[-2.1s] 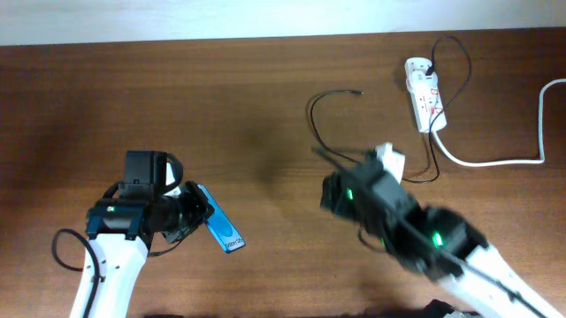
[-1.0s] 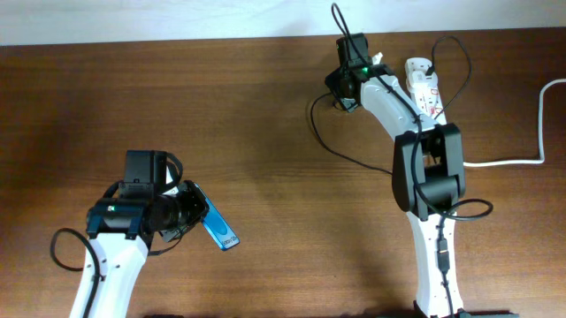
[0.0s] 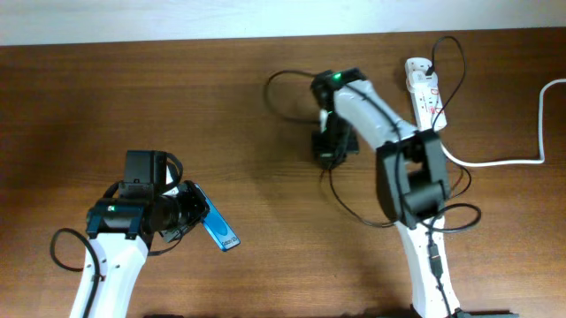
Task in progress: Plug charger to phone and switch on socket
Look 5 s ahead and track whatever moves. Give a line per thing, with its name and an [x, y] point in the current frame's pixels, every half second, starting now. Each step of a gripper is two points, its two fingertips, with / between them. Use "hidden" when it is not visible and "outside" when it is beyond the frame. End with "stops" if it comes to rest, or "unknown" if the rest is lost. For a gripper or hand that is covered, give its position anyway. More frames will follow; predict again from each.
blue-screen Galaxy phone: [215, 217] [215, 217] [215, 218] [215, 219] [216, 217] [220, 211] [224, 204] [219, 183] [207, 153] [202, 129] [221, 129]
black charger cable: [416, 154] [410, 157] [410, 156] [410, 157] [408, 157] [403, 156] [398, 156] [389, 156] [378, 156] [367, 156] [364, 156]
robot's left gripper: [205, 211]/[206, 210] [205, 211]/[206, 210] [205, 211]/[206, 210] [205, 213]/[206, 212] [205, 213]/[206, 212] [205, 213]/[206, 212] [214, 206]/[215, 205] [235, 159]/[236, 159] [200, 92]/[200, 93] [196, 120]/[196, 120] [218, 119]/[218, 119]
robot's right gripper: [328, 168]/[329, 168] [291, 188]/[310, 183] [292, 170]/[308, 169] [298, 178]/[310, 178] [297, 173]/[304, 174] [296, 175]/[296, 175] [300, 189]/[301, 189] [298, 210]/[299, 210] [268, 207]/[268, 207] [266, 212]/[266, 212] [259, 210]/[259, 209]

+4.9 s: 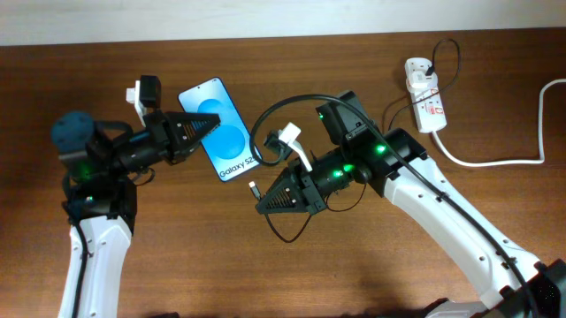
blue-screen Galaxy phone: [220, 129] [226, 131] [227, 131] [226, 129] [226, 126] [228, 121] [231, 119] [235, 130] [232, 130] [226, 124] [219, 117]
black charger cable: [364, 156] [364, 155] [362, 154] [361, 153] [360, 152] [360, 148] stops
robot's left gripper: [217, 120]/[217, 119] [223, 121]/[223, 120] [226, 122]/[225, 121] [226, 124]/[226, 124] [225, 117]/[225, 117] [233, 106]/[233, 106] [234, 109]/[234, 109] [235, 110]/[236, 110] [225, 118]/[225, 117] [199, 108]/[199, 107] [216, 106]/[216, 106]
robot's right gripper: [259, 210]/[259, 210] [257, 207]/[257, 207] [256, 202]/[256, 202] [254, 203]/[254, 203] [248, 195]/[248, 195] [247, 185]/[247, 185] [252, 172]/[252, 171] [256, 170]/[258, 169] [256, 169]/[263, 165] [244, 179]/[254, 172] [233, 180]/[237, 178]

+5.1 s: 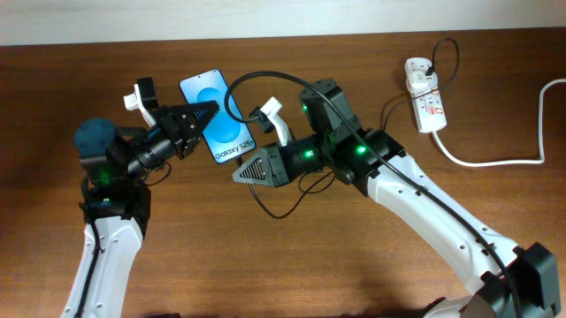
blue-screen Galaxy phone: [218, 116] [218, 123] [227, 123] [228, 124] [231, 125] [225, 138] [244, 168] [243, 146] [236, 146] [237, 151] [241, 157]
black charger cable: [356, 146] [356, 148] [356, 148] [356, 148] [357, 148] [356, 151] [363, 156] stops
robot's left gripper: [216, 106]/[216, 106] [217, 115]/[217, 114] [228, 114]/[228, 113] [230, 115]/[230, 114] [231, 115]/[231, 115] [225, 128]/[225, 127] [242, 159]/[242, 158] [244, 138]/[245, 137] [237, 139]/[238, 139] [238, 141]/[238, 141] [244, 150]/[247, 149]
robot's right gripper: [235, 178]/[236, 178] [234, 180]/[235, 180] [237, 183]/[238, 183] [239, 183]/[239, 183] [245, 181]/[247, 181] [252, 179]/[261, 179] [299, 174]/[315, 176] [340, 187]/[357, 188] [344, 217]/[364, 219] [346, 240]/[368, 247] [345, 238]/[368, 247]

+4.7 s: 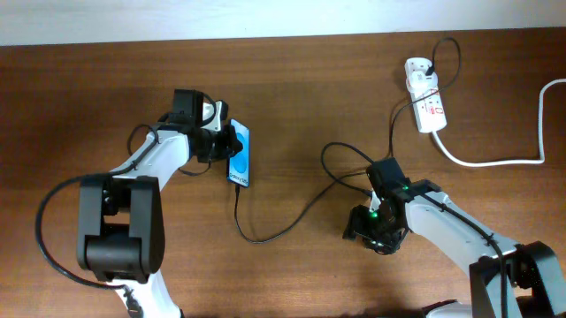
blue-screen Galaxy phone: [238, 153] [242, 159] [243, 162] stops
robot's left gripper: [240, 146]/[241, 146] [242, 155]/[248, 153] [235, 160]/[254, 154] [228, 161]/[250, 154] [215, 179]/[238, 172] [160, 203]/[191, 199] [144, 244]/[196, 237] stops
robot's right gripper: [345, 238]/[368, 247] [344, 237]/[368, 247] [344, 237]/[368, 247] [344, 237]/[368, 247] [343, 237]/[368, 247] [347, 242]/[359, 247] [376, 213]/[376, 214] [461, 149]/[461, 149] [462, 85]/[462, 85] [446, 97]/[446, 97] [435, 89]/[435, 89]

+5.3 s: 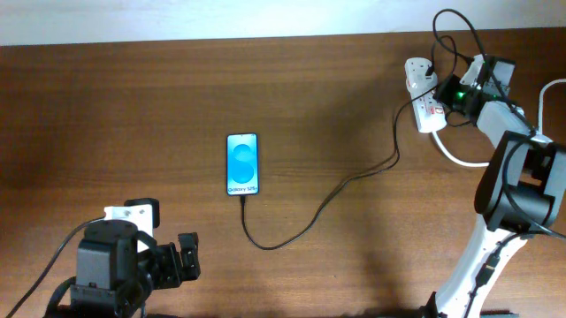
robot's right gripper: [437, 87]/[437, 87] [434, 90]/[435, 90] [432, 90]/[432, 90] [430, 93]/[431, 93] [419, 126]/[419, 126] [476, 112]/[476, 112] [492, 266]/[492, 267] outside outside outside outside

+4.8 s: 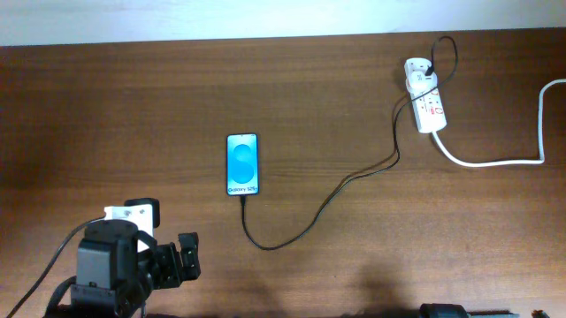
robot's left gripper: [144, 243]/[196, 237] [144, 244]/[196, 238] [144, 244]/[196, 238] [144, 244]/[196, 238] [144, 244]/[196, 238] [144, 244]/[196, 238] [144, 244]/[196, 238] [144, 227]/[191, 220] [158, 200]/[202, 200] [147, 200]/[195, 200] [147, 200]/[195, 200]
robot's right gripper: outside/[535, 309] outside [413, 196]/[467, 187] [403, 196]/[449, 195] [403, 196]/[449, 195] [409, 188]/[456, 190] stops

